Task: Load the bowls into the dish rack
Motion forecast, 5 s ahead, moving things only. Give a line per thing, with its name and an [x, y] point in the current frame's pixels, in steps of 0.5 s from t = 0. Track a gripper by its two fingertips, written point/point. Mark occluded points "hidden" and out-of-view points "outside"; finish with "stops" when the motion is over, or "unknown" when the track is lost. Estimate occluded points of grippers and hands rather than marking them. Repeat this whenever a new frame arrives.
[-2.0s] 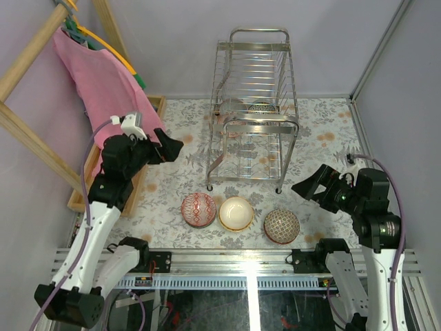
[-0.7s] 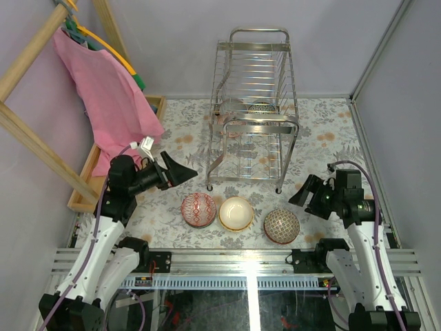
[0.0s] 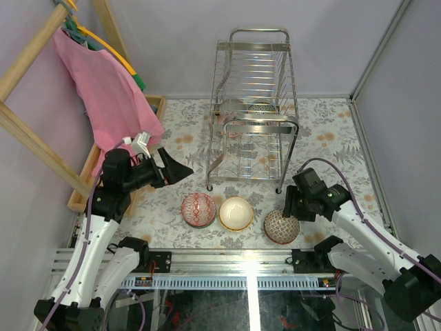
brown lattice-patterned bowl: [282, 226] [275, 218] [275, 213] [277, 203] [284, 185] [298, 181] [311, 170] [314, 136] [305, 129] [294, 124] [283, 119]
orange diamond-patterned bowl: [282, 228] [275, 221] [273, 222] stops
robot's left gripper: [179, 174]/[194, 170] [178, 181]/[193, 177] [177, 181]/[192, 178] [174, 186]/[190, 184] [173, 187]/[189, 185] [176, 182]/[192, 178] [179, 174]/[195, 171] [184, 180]/[198, 177] [186, 182]/[200, 178] stops
robot's right gripper: [282, 215]/[296, 218] [289, 217]/[290, 217] [290, 212]/[291, 212] [292, 203]/[293, 204] [299, 186]/[301, 186] [312, 184]/[314, 184] [326, 176]/[327, 177] [330, 143]/[331, 144] [319, 131]/[320, 132] [310, 127]/[311, 127] [296, 117]/[297, 117]

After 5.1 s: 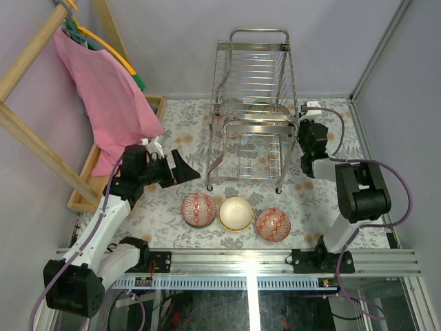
brown lattice-patterned bowl: [280, 117] [269, 121] [264, 122] [263, 122] [261, 121] [260, 121] stops
robot's left gripper: [187, 179]/[201, 175] [190, 178]/[205, 173] [197, 178]/[212, 173] [196, 173]/[212, 169] [196, 172]/[213, 168] [196, 172]/[213, 169] [196, 172]/[212, 168] [196, 169]/[212, 165] [191, 168]/[208, 164] [182, 164]/[200, 160] [173, 168]/[191, 165]
robot's right gripper: [289, 116]/[290, 116] [282, 118]/[283, 117] [274, 120]/[274, 119] [271, 114]/[272, 114] [270, 113]/[271, 112] [266, 114]/[267, 113] [265, 123]/[270, 118] [262, 122]/[281, 109] [279, 116]/[302, 111] [307, 121]/[330, 126] [317, 143]/[340, 155]

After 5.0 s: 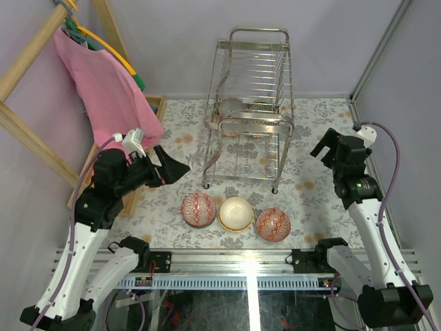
robot's left gripper: [172, 169]/[190, 167] [163, 183]/[180, 179] [171, 198]/[188, 189] [172, 206]/[189, 194] [177, 205]/[192, 194] [174, 206]/[190, 194] [181, 209]/[196, 201] [182, 203]/[189, 200] [182, 202]/[186, 200] [184, 204]/[187, 203] [183, 207]/[188, 206]
robot's right gripper: [318, 145]/[341, 158] [304, 166]/[324, 174] [284, 182]/[299, 189] [285, 184]/[299, 187] [282, 186]/[295, 188] [280, 189]/[293, 192] [279, 193]/[292, 195] [278, 195]/[291, 198] [277, 196]/[289, 199] [276, 199]/[288, 203] [276, 200]/[288, 204]

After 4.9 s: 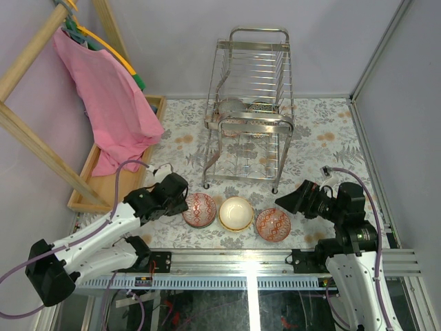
red and white patterned bowl: [199, 209] [200, 209] [200, 209] [200, 207] [197, 196] [185, 169] [173, 153] [178, 141] [193, 133] [207, 131] [219, 136]
robot's left gripper: [183, 207]/[188, 206] [185, 208]/[187, 207] [185, 209]/[187, 209] [186, 211]/[186, 211] [185, 199]/[185, 199] [170, 171]/[170, 171] [157, 154]/[157, 154] [163, 140]/[163, 140] [180, 125]/[180, 125] [193, 122]/[193, 122] [207, 125]/[207, 125]

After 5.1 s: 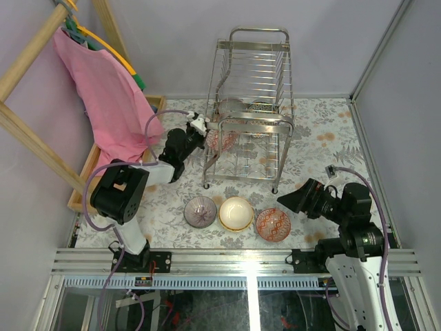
red and white patterned bowl: [221, 137] [225, 135] [229, 132] [229, 130] [229, 132] [229, 135] [229, 137] stops
robot's left gripper: [209, 125]/[209, 125] [216, 124]/[216, 124] [218, 122]/[218, 122] [221, 122]/[221, 122] [219, 126]/[219, 126] [215, 126]/[220, 131] [197, 116]/[215, 129] [170, 122]/[190, 127] [149, 136]/[174, 131] [162, 156]/[187, 151] [180, 174]/[202, 170]
robot's right gripper: [278, 198]/[290, 202] [277, 196]/[290, 201] [276, 197]/[288, 202] [275, 197]/[287, 203] [275, 196]/[287, 202] [274, 197]/[286, 203] [275, 199]/[286, 204] [276, 202]/[288, 206] [278, 205]/[293, 210] [283, 210]/[300, 218] [283, 220]/[300, 228]

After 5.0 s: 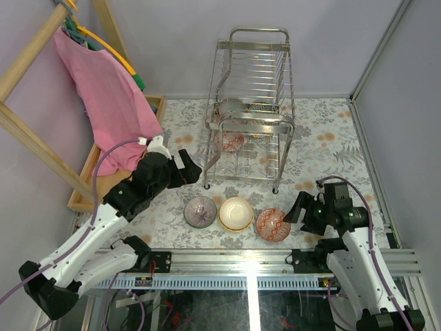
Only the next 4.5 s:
orange diamond-patterned bowl: [273, 225] [273, 225] [273, 225] [273, 224] [274, 220] [280, 203] [290, 178] [307, 158] [324, 140] [325, 127]
robot's left gripper: [180, 174]/[202, 170] [185, 182]/[206, 178] [182, 183]/[202, 180] [181, 187]/[203, 184] [181, 188]/[203, 184] [181, 188]/[202, 185] [175, 191]/[197, 187] [174, 192]/[195, 189] [172, 191]/[193, 188] [167, 194]/[188, 191]
robot's right gripper: [283, 219]/[300, 228] [283, 226]/[297, 232] [283, 224]/[294, 229] [279, 224]/[286, 227] [283, 226]/[283, 226] [286, 210]/[287, 210] [299, 181]/[300, 181] [325, 166]/[326, 166] [342, 139]/[342, 139] [337, 137]/[337, 137]

